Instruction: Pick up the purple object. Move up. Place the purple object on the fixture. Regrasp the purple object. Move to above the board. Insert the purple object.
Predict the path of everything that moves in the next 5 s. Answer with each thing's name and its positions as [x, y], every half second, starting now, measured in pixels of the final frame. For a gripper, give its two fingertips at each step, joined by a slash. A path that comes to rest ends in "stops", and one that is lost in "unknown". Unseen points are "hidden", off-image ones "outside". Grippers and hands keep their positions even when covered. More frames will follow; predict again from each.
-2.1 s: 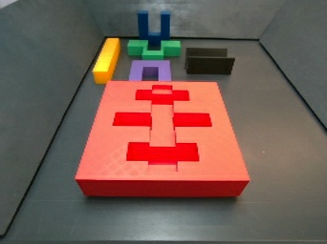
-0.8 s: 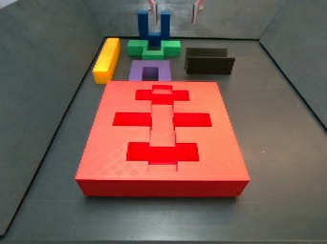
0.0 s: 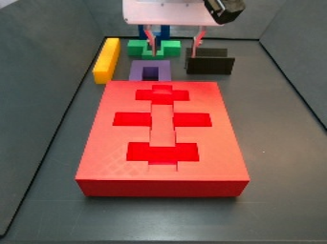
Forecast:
purple U-shaped block: [150, 74] [150, 74] [150, 74] [150, 74] [150, 74] [151, 74] [151, 74] [151, 73] [150, 75] [150, 63] [154, 51]
gripper: [192, 55]/[156, 55] [185, 69]/[151, 67] [183, 73]/[148, 71] [186, 80]/[153, 78] [185, 81]/[152, 80] [177, 83]/[157, 82] [175, 83]/[160, 82] [173, 83]/[158, 82] [172, 85]/[157, 84] [173, 68]/[157, 67] [177, 61]/[160, 61]

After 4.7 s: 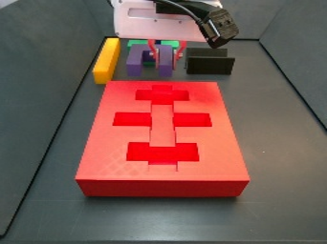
purple U-shaped block: [150, 60] [158, 46] [169, 31] [187, 16] [201, 7] [211, 6] [221, 4] [226, 8] [223, 19] [220, 30] [217, 37]
gripper: [174, 67]/[157, 67] [180, 54]/[163, 53] [196, 31]/[178, 32] [215, 10]/[195, 11] outside outside outside outside [251, 10]/[235, 11] [245, 23]/[229, 24] [241, 32]/[226, 33]

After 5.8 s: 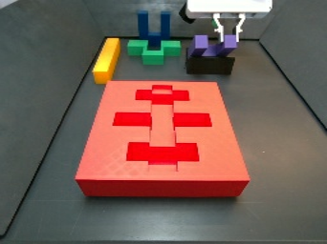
gripper: [236, 42]/[221, 42] [245, 42]/[212, 43] [255, 20]/[221, 20] [261, 19]/[226, 18] [266, 22]/[230, 22] [268, 25]/[231, 28] [267, 25]/[229, 31] [267, 27]/[229, 33] [264, 23]/[226, 27] [256, 34]/[220, 39] [252, 37]/[218, 44]

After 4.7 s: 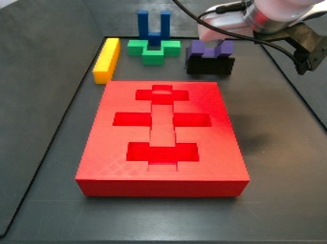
purple U-shaped block: [210, 52] [210, 52] [210, 52] [210, 52] [210, 52] [210, 52] [215, 49] [217, 47] [216, 47] hidden hidden
gripper: [254, 35]/[219, 41] [250, 40]/[216, 47] [248, 44]/[214, 51] [247, 47]/[215, 53] [246, 48]/[214, 54] [245, 47]/[213, 53] [237, 47]/[223, 50] [239, 46]/[225, 48] [237, 46]/[223, 48] [244, 32]/[228, 34] outside

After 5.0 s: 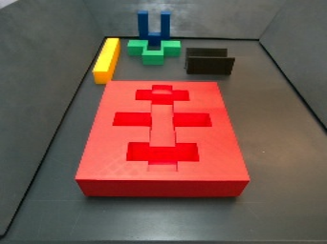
purple U-shaped block: hidden hidden hidden hidden hidden [154, 0] [160, 14] [171, 59] [168, 90] [173, 109] [175, 125]
gripper: outside outside outside outside outside outside outside [225, 34]/[186, 37] [217, 76]/[182, 80] [227, 101]/[193, 105] [219, 114]/[187, 116]

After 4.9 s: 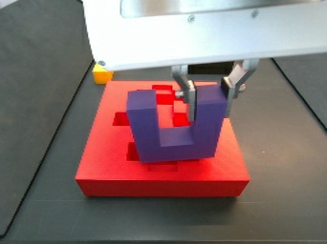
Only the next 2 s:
purple U-shaped block: [177, 124] [169, 126] [165, 125] [162, 129] [160, 135]
gripper: [223, 111]/[190, 114] [216, 114]/[184, 116] [208, 114]/[178, 116] [204, 121]/[173, 122] [201, 132]/[173, 132]

